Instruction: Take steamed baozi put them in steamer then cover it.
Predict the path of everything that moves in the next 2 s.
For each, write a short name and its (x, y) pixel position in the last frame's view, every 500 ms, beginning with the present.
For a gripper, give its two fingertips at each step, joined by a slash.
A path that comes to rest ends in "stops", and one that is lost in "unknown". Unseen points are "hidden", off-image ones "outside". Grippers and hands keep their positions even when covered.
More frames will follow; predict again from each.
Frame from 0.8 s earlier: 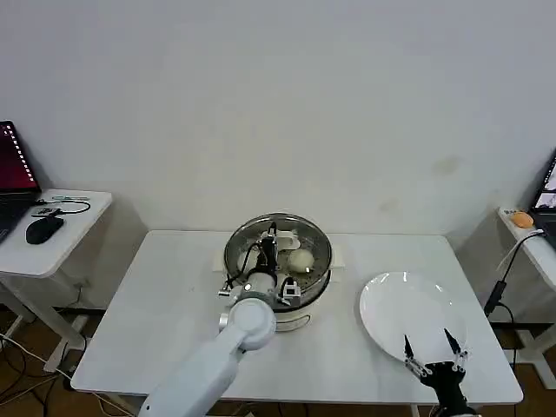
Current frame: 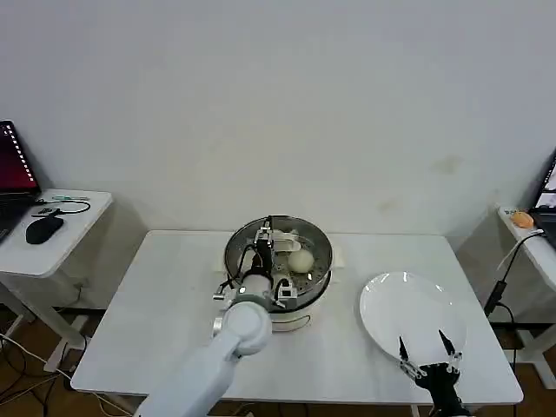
robot's left gripper: (275, 214)/(278, 237) (273, 216)/(278, 240) (245, 232)/(267, 254) (154, 275)/(192, 281) (135, 313)/(174, 314)
robot's right gripper: (403, 332)/(436, 327) (402, 333)/(435, 327) (400, 336)/(433, 330) (384, 337)/(416, 330) (371, 338)/(403, 330)

